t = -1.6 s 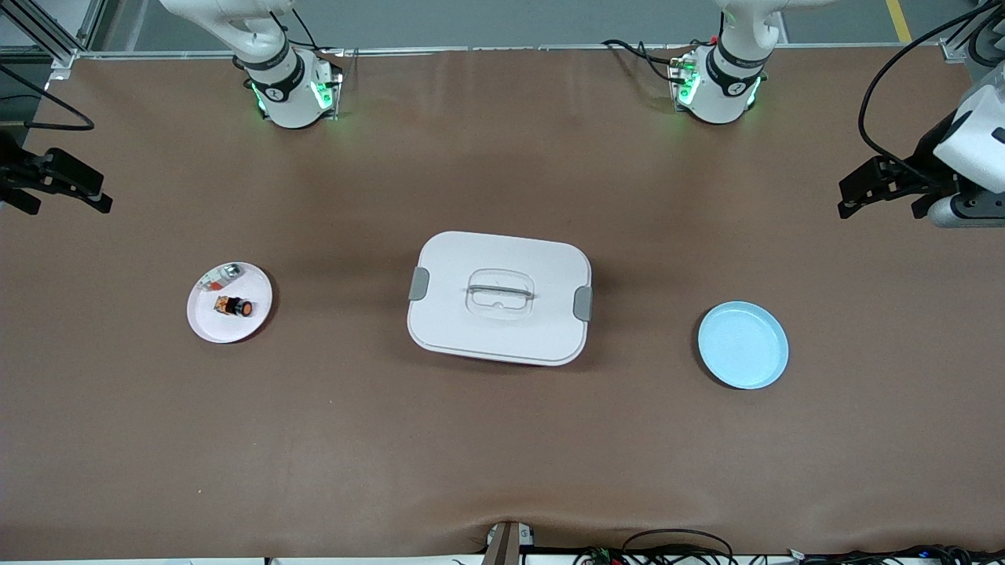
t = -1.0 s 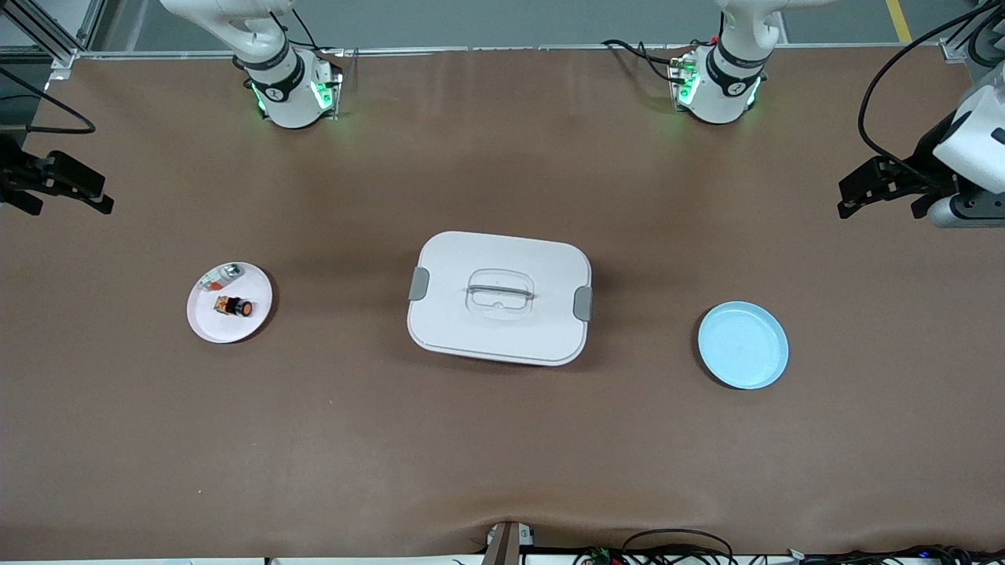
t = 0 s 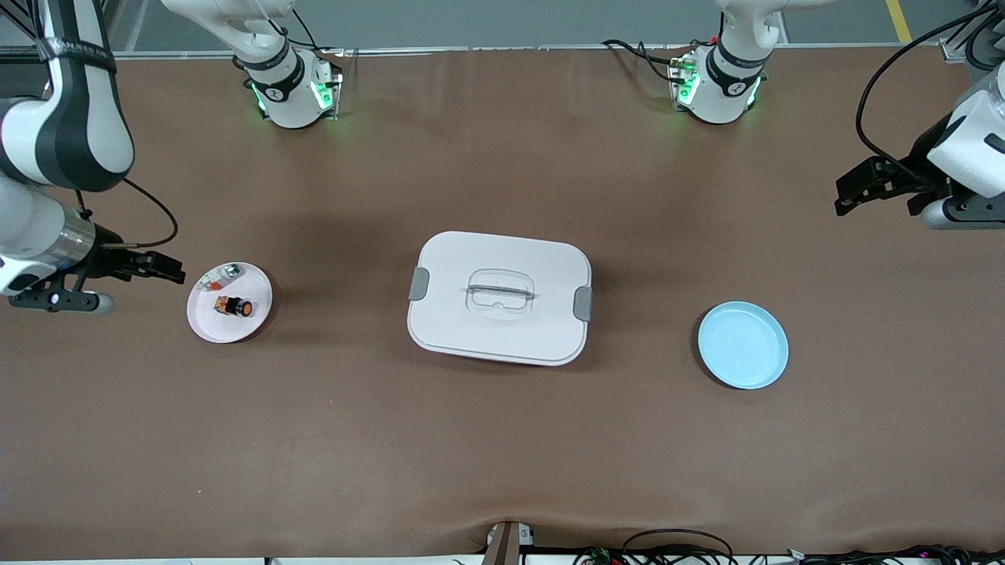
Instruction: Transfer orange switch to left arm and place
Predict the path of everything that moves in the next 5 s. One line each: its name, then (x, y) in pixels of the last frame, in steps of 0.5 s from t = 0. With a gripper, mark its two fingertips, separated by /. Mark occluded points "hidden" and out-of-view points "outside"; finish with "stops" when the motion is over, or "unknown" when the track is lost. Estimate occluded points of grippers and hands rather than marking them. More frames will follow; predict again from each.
orange and black switch: (234, 306) (234, 306) (234, 306) (234, 306) (234, 306) (234, 306) (234, 306) (234, 306) (235, 305) (232, 299) (221, 270)
robot's right gripper: (131, 276)/(180, 279) (153, 288)/(199, 291) (163, 291)/(207, 294) (161, 296)/(204, 300) (189, 305)/(230, 309) (202, 306)/(241, 310) (211, 302)/(249, 306) (214, 301)/(251, 305) (221, 302)/(249, 305) (221, 297)/(250, 300) (190, 267)/(224, 269)

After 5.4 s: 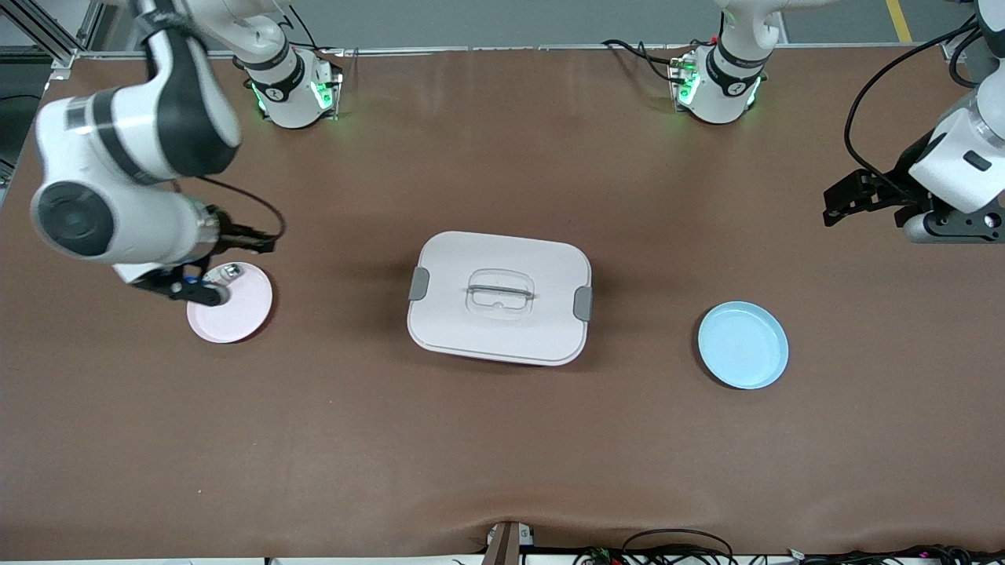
orange and black switch: (259, 242) (385, 212) (499, 209) (573, 206) (586, 206) (592, 206) (592, 206) (593, 206) (593, 207) (619, 229) (663, 267)
robot's left gripper: (829, 220)/(894, 221) (790, 210)/(853, 217) (734, 189)/(791, 208) (678, 178)/(726, 204) (631, 185)/(668, 206) (610, 200)/(639, 216) (593, 210)/(619, 224) (586, 216)/(602, 224) (586, 219)/(600, 226) (598, 233)/(613, 240) (644, 262)/(661, 270)
robot's right gripper: (226, 229)/(265, 240) (365, 188)/(397, 210) (496, 193)/(518, 223) (582, 195)/(593, 232) (602, 196)/(609, 235) (604, 197)/(610, 237) (606, 195)/(613, 234) (606, 196)/(613, 235) (606, 198)/(612, 237) (604, 195)/(612, 244) (596, 199)/(605, 250)

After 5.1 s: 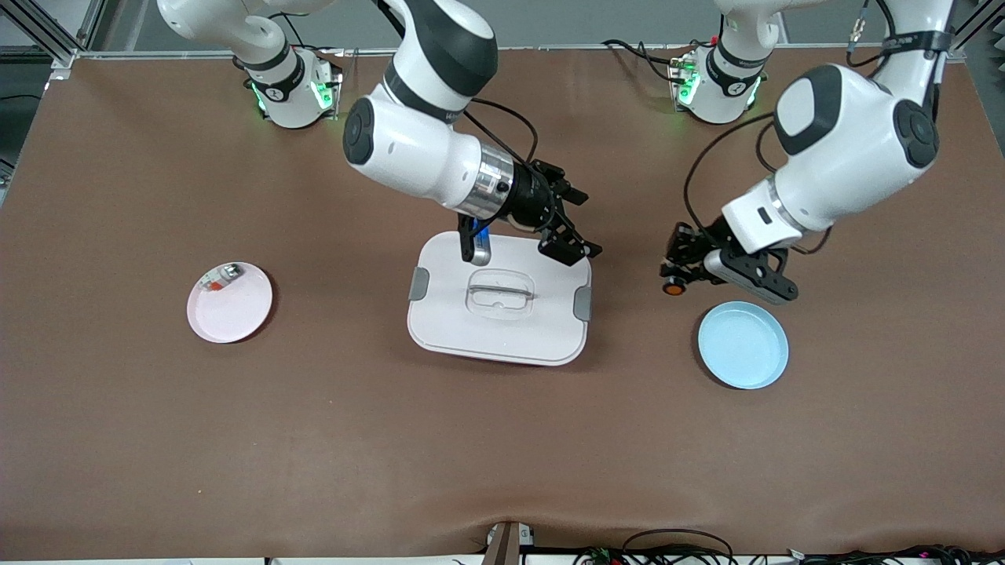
orange and black switch: (675, 278) (724, 302) (758, 325) (755, 343) stops
robot's left gripper: (664, 272)/(680, 281) (720, 297)/(734, 309) (757, 321)/(765, 336) (752, 338)/(756, 353) (754, 339)/(755, 353) (746, 339)/(747, 354) (750, 331)/(756, 366) (754, 341)/(776, 381) (755, 338)/(793, 373) (775, 327)/(829, 347) (812, 286)/(875, 291)
robot's right gripper: (585, 202)/(598, 250) (531, 193)/(557, 227) (423, 217)/(460, 234) (289, 260)/(333, 265) (180, 272)/(228, 271) (135, 226)/(190, 225) (99, 200)/(158, 200) (76, 193)/(138, 192) (70, 187)/(132, 186) stops

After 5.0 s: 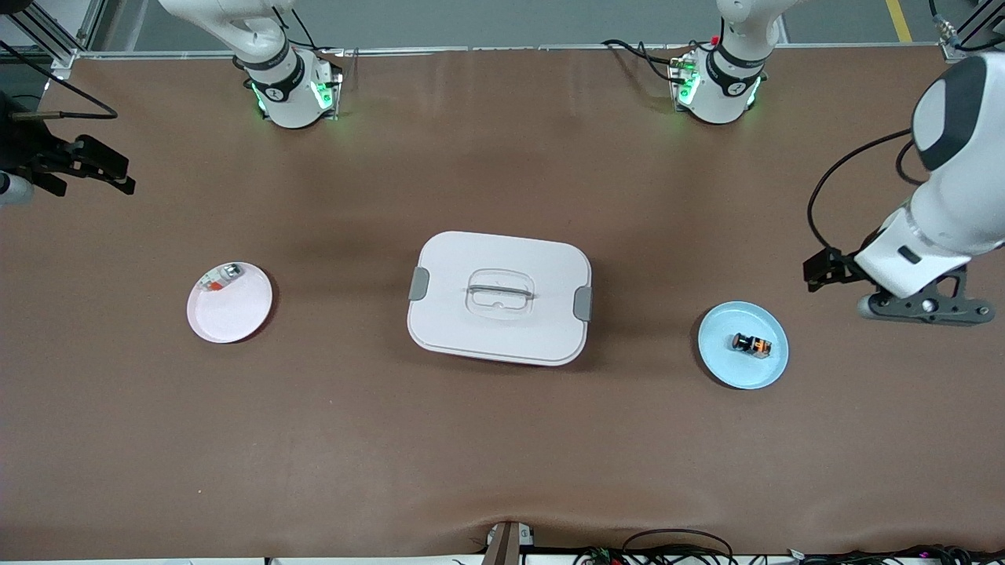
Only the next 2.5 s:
robot's left gripper: (812, 286)/(875, 291) (849, 260)/(918, 261) (850, 212)/(921, 213) (835, 176)/(903, 180) (836, 174)/(904, 177) (840, 169)/(910, 173)

